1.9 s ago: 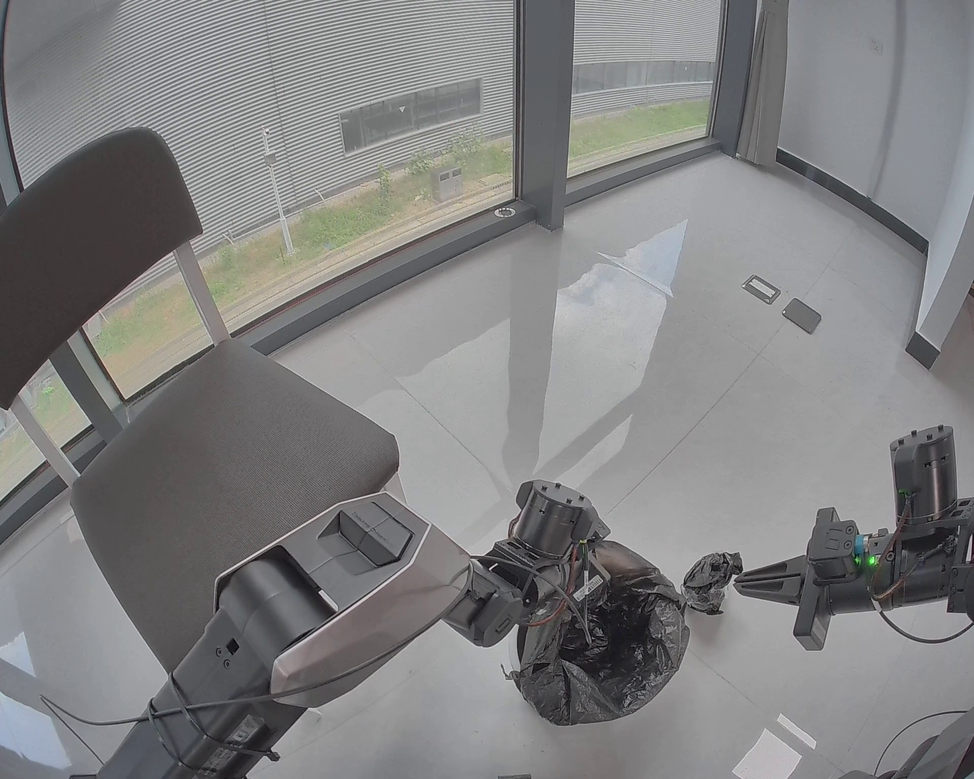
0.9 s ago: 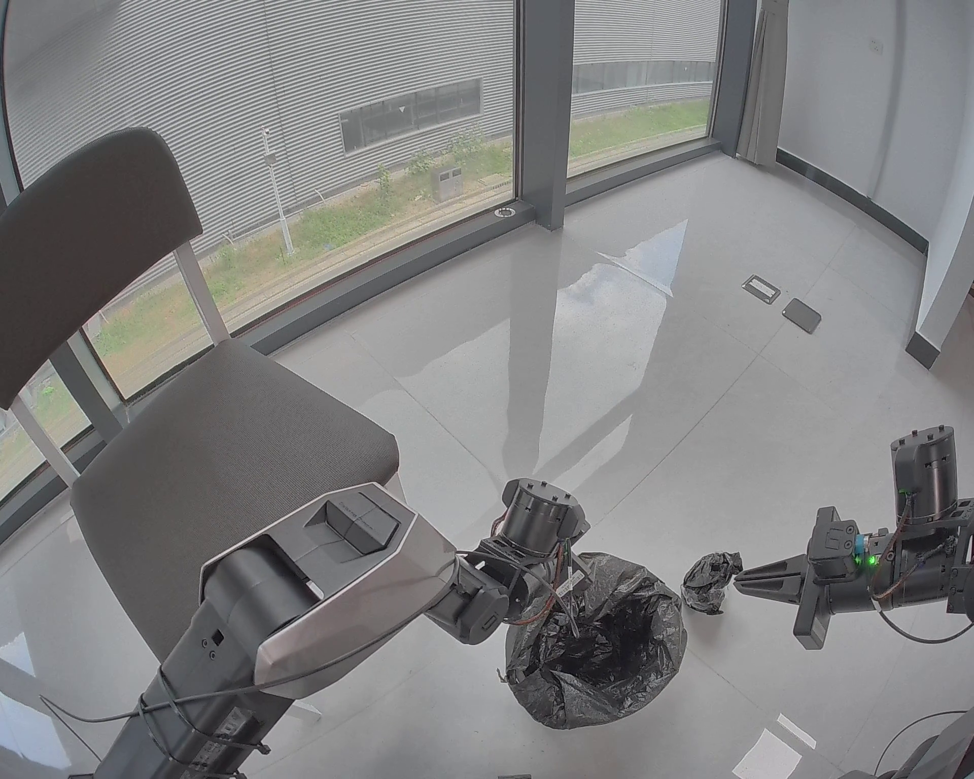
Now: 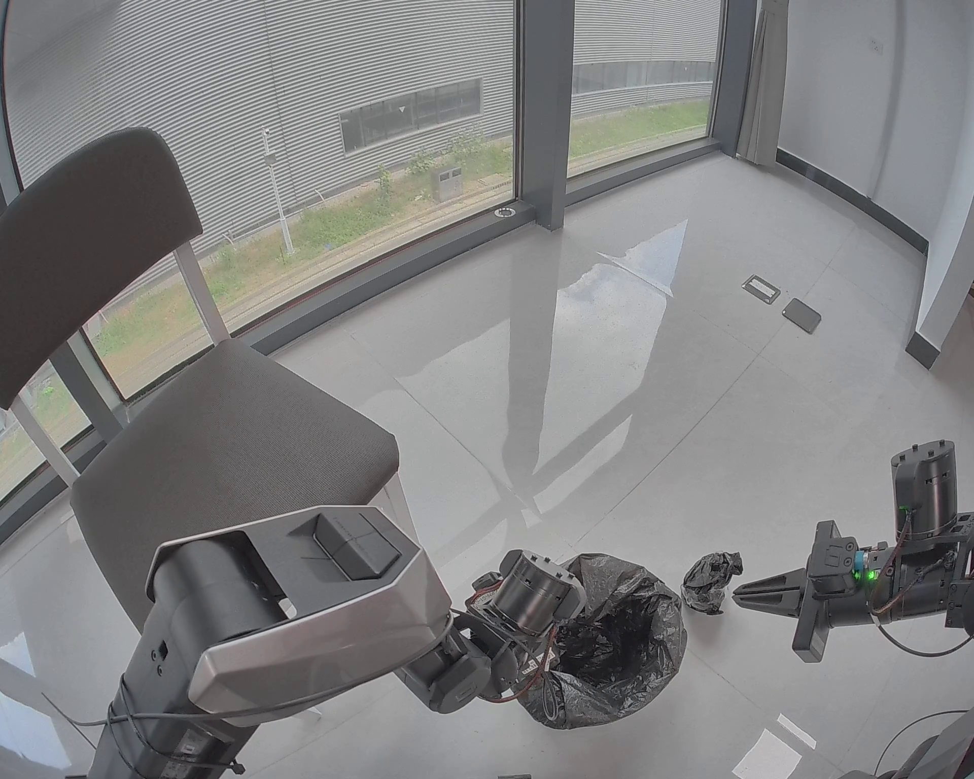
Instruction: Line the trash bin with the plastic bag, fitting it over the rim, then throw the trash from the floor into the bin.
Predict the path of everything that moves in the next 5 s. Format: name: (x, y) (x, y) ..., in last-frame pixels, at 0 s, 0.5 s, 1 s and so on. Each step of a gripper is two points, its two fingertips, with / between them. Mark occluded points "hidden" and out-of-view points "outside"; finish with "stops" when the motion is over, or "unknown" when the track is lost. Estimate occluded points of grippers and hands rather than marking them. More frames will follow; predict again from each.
robot's left gripper: (505, 577)/(548, 639) (528, 607)/(533, 614) (495, 611)/(498, 614) (519, 594)/(522, 597) (522, 566)/(565, 622) (522, 558)/(563, 614) (540, 586)/(541, 588) (513, 568)/(515, 570) (485, 567)/(487, 570) (478, 571)/(482, 576) (449, 553)/(497, 608)

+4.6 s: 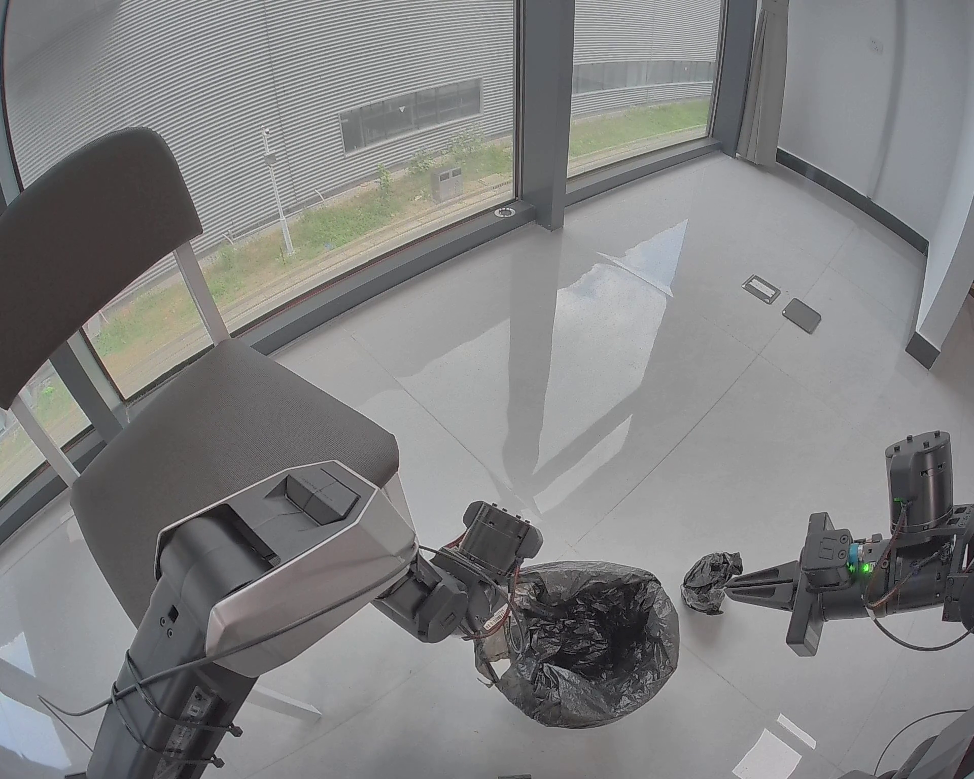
black plastic bin liner: (583, 642) (587, 646) (587, 647) (587, 647) (587, 647) (587, 647) (586, 625) (584, 607) (582, 597) (581, 587) (580, 583)
small crumpled black trash bundle: (709, 581) (709, 581) (709, 581) (709, 581) (709, 581) (709, 581) (705, 566) (701, 552) (699, 545) (698, 538) (698, 535)
robot's left gripper: (471, 567)/(486, 584) (450, 549)/(499, 605) (473, 519)/(535, 577) (478, 494)/(552, 552) (485, 472)/(570, 533) (473, 479)/(557, 540) (509, 487)/(594, 547) (520, 484)/(607, 543) (531, 491)/(616, 549) (543, 514)/(627, 572) (557, 527)/(641, 585)
robot's right gripper: (731, 585)/(732, 581) (734, 583)/(735, 579) (759, 520)/(760, 517) (735, 492)/(737, 490) (713, 524)/(726, 516) (706, 551)/(745, 532) (711, 556)/(750, 538) (712, 547)/(751, 528) (705, 499)/(747, 483) (696, 513)/(736, 498) (693, 559)/(722, 548)

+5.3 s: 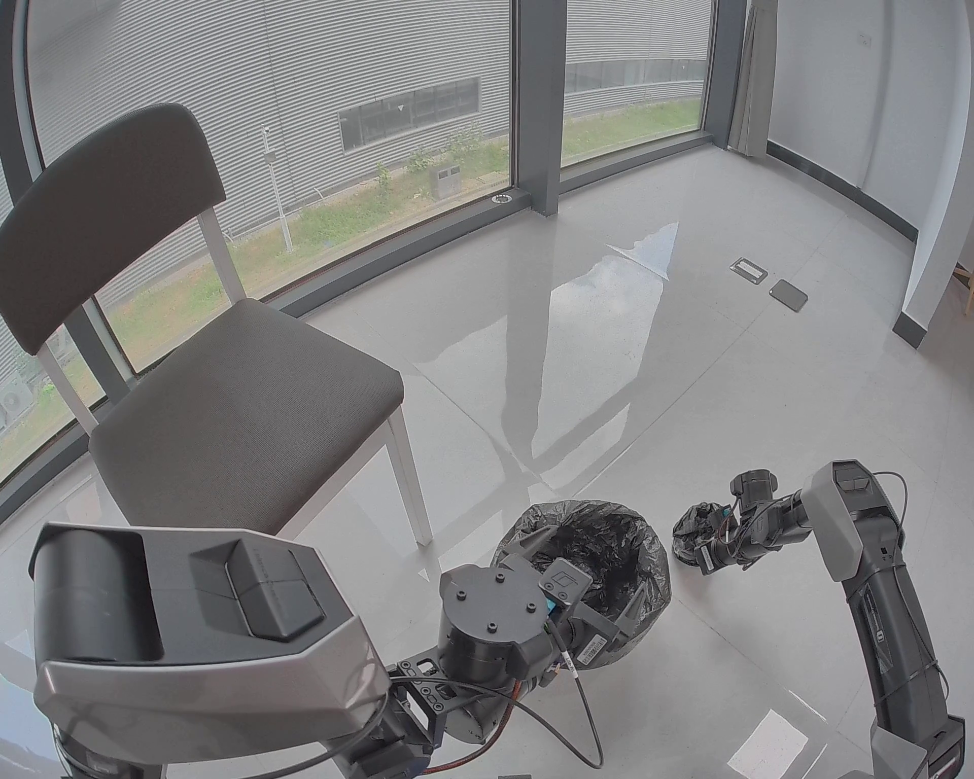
small crumpled black trash bundle: (699, 534) (694, 520) (697, 533) (697, 536) (696, 533) (696, 524) (696, 513) (680, 478) (653, 429) (604, 489) (597, 522)
robot's left gripper: (558, 531)/(641, 589) (559, 532)/(641, 590) (561, 530)/(643, 588) (559, 529)/(643, 587) (560, 529)/(644, 586) (561, 529)/(644, 587) (559, 527)/(643, 585) (527, 502)/(615, 557) (395, 477)/(483, 517) (344, 444)/(438, 483) (318, 432)/(416, 472)
robot's right gripper: (707, 557)/(708, 556) (700, 530)/(727, 515) (702, 508)/(741, 487) (694, 546)/(732, 525) (693, 540)/(730, 516) (711, 527)/(716, 524) (718, 505)/(719, 504) (739, 467)/(741, 466) (702, 411)/(704, 409) (641, 465)/(642, 463) (629, 503)/(631, 501)

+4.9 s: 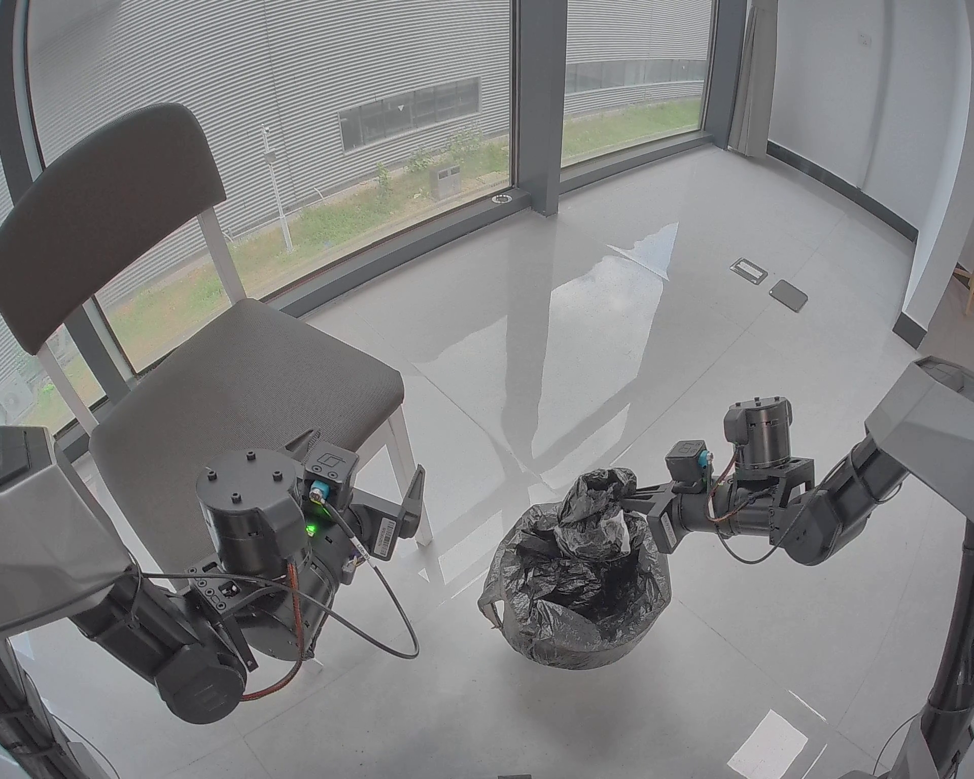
small crumpled black trash bundle: (597, 514) (597, 552) (590, 574) (592, 569) (592, 575) (578, 593) stops
robot's left gripper: (320, 432)/(417, 473) (318, 438)/(415, 479) (319, 438)/(416, 479) (323, 442)/(419, 483) (326, 444)/(423, 486) (311, 417)/(413, 453) (239, 395)/(334, 412) (159, 415)/(247, 418) (55, 469)/(135, 469) outside/(53, 509) outside/(11, 532)
robot's right gripper: (629, 494)/(631, 492) (628, 542)/(630, 540) (623, 554)/(625, 552) (621, 550)/(622, 549) (615, 555)/(629, 541) (620, 536)/(662, 495) (670, 464)/(723, 422) (761, 417)/(824, 382) (893, 451)/(943, 417) (944, 581)/outside (910, 662)/(958, 611)

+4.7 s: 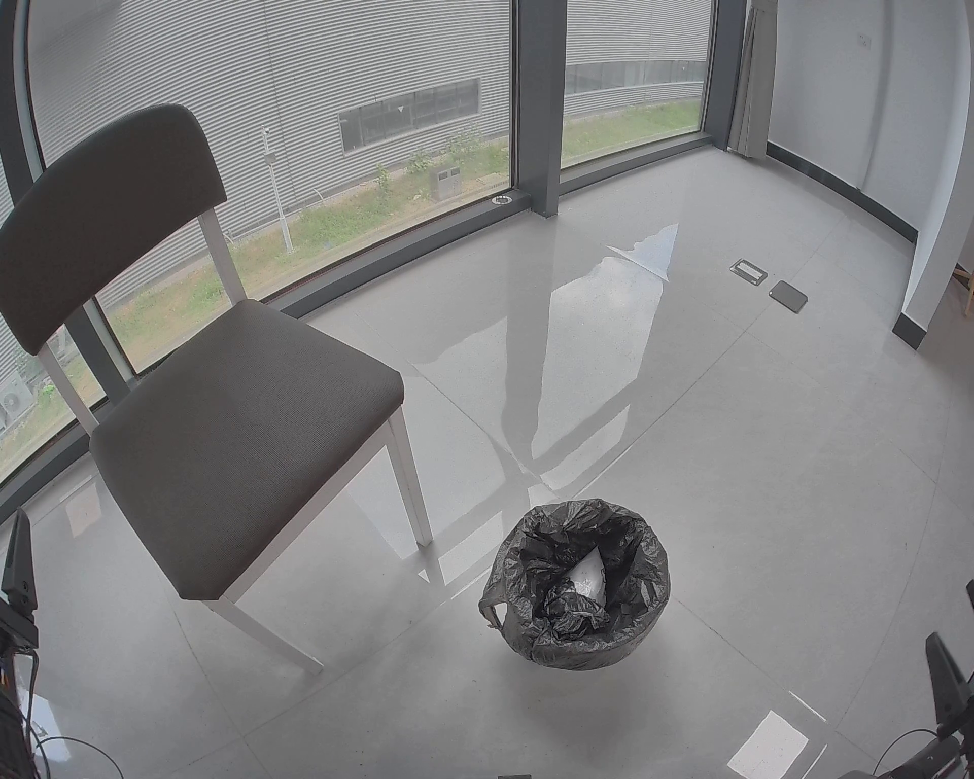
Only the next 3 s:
robot's left gripper: outside/(25, 521) outside/(12, 550) outside/(44, 617) (69, 662)/(130, 704) (33, 655)/(97, 678) (52, 660)/(122, 695) (52, 660)/(122, 695)
robot's right gripper: (933, 629)/(969, 583) (925, 643)/outside (919, 652)/(968, 608) (924, 648)/(965, 611) (935, 633)/outside (918, 652)/(961, 616) (907, 664)/(959, 616)

